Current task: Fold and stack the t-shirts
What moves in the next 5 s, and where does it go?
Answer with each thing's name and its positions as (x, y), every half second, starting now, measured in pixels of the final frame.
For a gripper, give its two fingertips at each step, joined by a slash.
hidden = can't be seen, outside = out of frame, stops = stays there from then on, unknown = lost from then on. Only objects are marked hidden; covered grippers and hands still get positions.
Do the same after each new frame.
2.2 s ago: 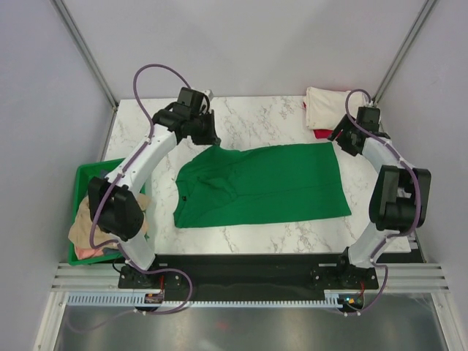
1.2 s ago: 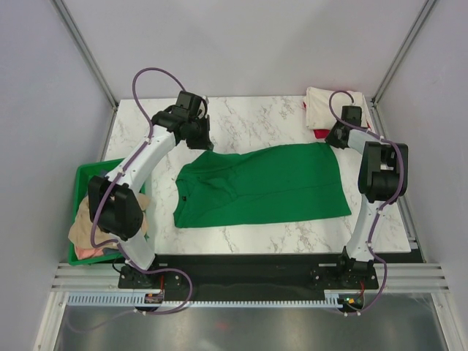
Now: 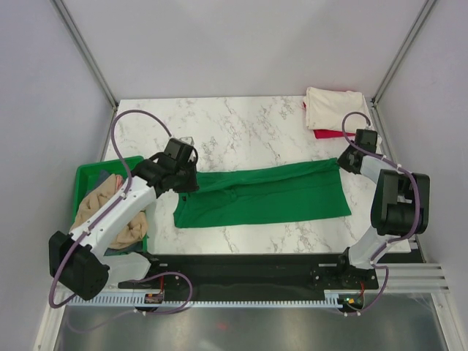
green t-shirt: (264, 195) (264, 196) (264, 196) (253, 192) (218, 193) (216, 193) (218, 188) (228, 162) stops
robot's left gripper: (197, 188)/(197, 188) (187, 212)/(200, 209) (194, 203)/(205, 200) (194, 181)/(202, 178) (221, 127)/(231, 123) (193, 107)/(213, 102) (166, 190)/(186, 188) (166, 188)/(186, 186) (173, 192)/(190, 187) (179, 204)/(194, 199) (182, 210)/(192, 205)
robot's right gripper: (340, 164)/(340, 164) (340, 162)/(354, 175) (312, 151)/(328, 160) (290, 168)/(305, 174) (228, 223)/(243, 226) (219, 164)/(237, 165) (205, 153)/(218, 154) (222, 123)/(235, 126) (230, 120)/(246, 119) (249, 213)/(264, 213) (241, 226)/(254, 227)

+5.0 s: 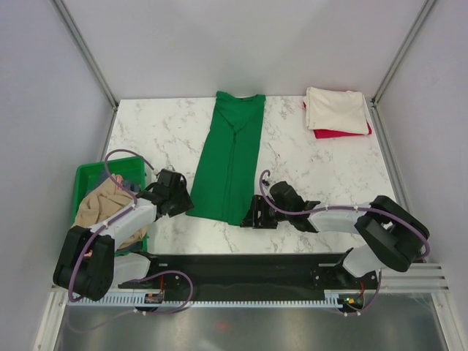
green t-shirt: (229, 161) (231, 161) (235, 161) (237, 160) (236, 146) (235, 142) stops
robot's left gripper: (182, 210)/(193, 205) (190, 207)/(190, 207) (210, 216)/(210, 216) (212, 194)/(212, 194) (206, 154)/(206, 154) (211, 137)/(211, 137) (204, 130)/(214, 126) (190, 138)/(204, 131) (191, 188)/(203, 182) (195, 180)/(206, 173) (203, 176)/(208, 172)
robot's right gripper: (241, 225)/(253, 226) (244, 224)/(244, 224) (268, 227)/(268, 227) (265, 204)/(265, 204) (255, 160)/(255, 160) (257, 145)/(257, 145) (248, 136)/(263, 138) (260, 144)/(277, 147) (254, 177)/(268, 180) (256, 178)/(257, 178) (256, 179)/(256, 179)

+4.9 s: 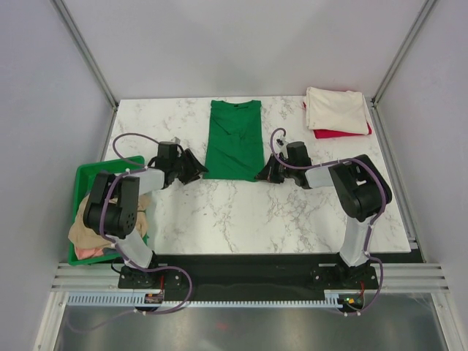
green t-shirt: (235, 140) (236, 153) (238, 172) (240, 175) (238, 174) (235, 166) (236, 165) (236, 165) (236, 165) (239, 165) (275, 149)
robot's left gripper: (200, 176)/(208, 171) (208, 179)/(208, 179) (219, 202)/(219, 202) (213, 191)/(213, 191) (203, 166)/(203, 166) (203, 142)/(203, 142) (201, 133)/(211, 126) (183, 142)/(203, 134) (167, 194)/(189, 188) (168, 191)/(189, 186) (156, 185)/(178, 181)
robot's right gripper: (256, 179)/(256, 179) (258, 182)/(258, 182) (274, 202)/(274, 202) (276, 192)/(276, 192) (267, 171)/(267, 171) (259, 148)/(259, 148) (253, 136)/(270, 141) (262, 146)/(278, 150) (255, 149)/(268, 152) (251, 159)/(251, 159) (282, 134)/(282, 134)

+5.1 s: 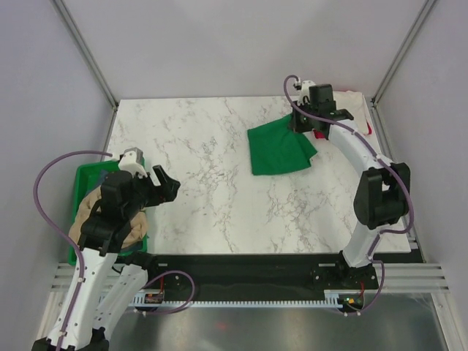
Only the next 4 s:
green t-shirt: (280, 146) (314, 127) (324, 90) (330, 98) (336, 105) (341, 110) stops
robot's right gripper: (291, 127)/(291, 127) (326, 104)/(326, 104) (335, 69)/(335, 69) (342, 76)/(342, 76) (352, 81)/(352, 81) (349, 95)/(370, 95) (388, 66)/(411, 77) (298, 80)/(322, 88) (213, 195)/(236, 188)

